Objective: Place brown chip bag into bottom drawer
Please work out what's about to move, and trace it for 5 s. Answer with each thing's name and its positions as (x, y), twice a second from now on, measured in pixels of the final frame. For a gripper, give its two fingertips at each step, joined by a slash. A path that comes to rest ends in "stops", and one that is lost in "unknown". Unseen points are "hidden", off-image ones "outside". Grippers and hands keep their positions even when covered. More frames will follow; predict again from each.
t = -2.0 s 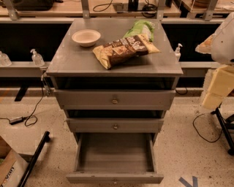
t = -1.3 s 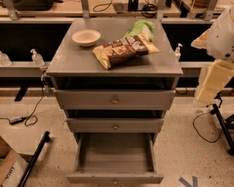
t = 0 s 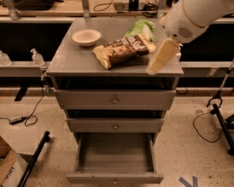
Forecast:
brown chip bag: (125, 51) (125, 51) (125, 51) (125, 51) (125, 51) (125, 51) (125, 51) (120, 48) (120, 47) (123, 48) (126, 47)
robot gripper: (151, 73)/(148, 68) (140, 64)/(138, 59) (135, 64)/(133, 59) (129, 65)/(128, 59) (129, 64)/(128, 59) (128, 64)/(128, 59) (128, 61)/(128, 56) (130, 54)/(130, 49) (131, 53)/(131, 49) (131, 52)/(130, 48) (134, 46)/(133, 43)

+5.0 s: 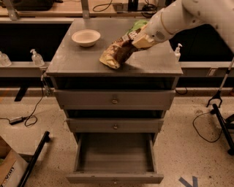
brown chip bag: (126, 47) (137, 56) (141, 79) (139, 101) (131, 115) (131, 115) (130, 122) (129, 134) (127, 145) (127, 146) (125, 148)
robot gripper: (134, 46)/(133, 43) (143, 49)/(141, 45) (145, 71)/(143, 67) (142, 94)/(139, 89) (133, 108)/(131, 105) (132, 109)/(130, 105) (131, 115)/(129, 112) (130, 127)/(128, 124) (128, 138)/(126, 135) (128, 140)/(126, 137) (126, 142)/(124, 139)

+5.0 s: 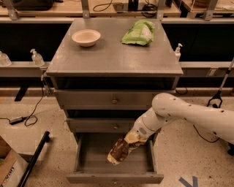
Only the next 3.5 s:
brown chip bag: (125, 148) (121, 149) (119, 152) (118, 156) (119, 157) (120, 159) (121, 161) (121, 162)
robot gripper: (126, 142)/(124, 139) (123, 144)/(121, 141) (121, 147)/(119, 144) (120, 151)/(119, 148) (121, 153)/(119, 150) (121, 155)/(120, 152) (121, 157)/(120, 154) (121, 158)/(119, 154)

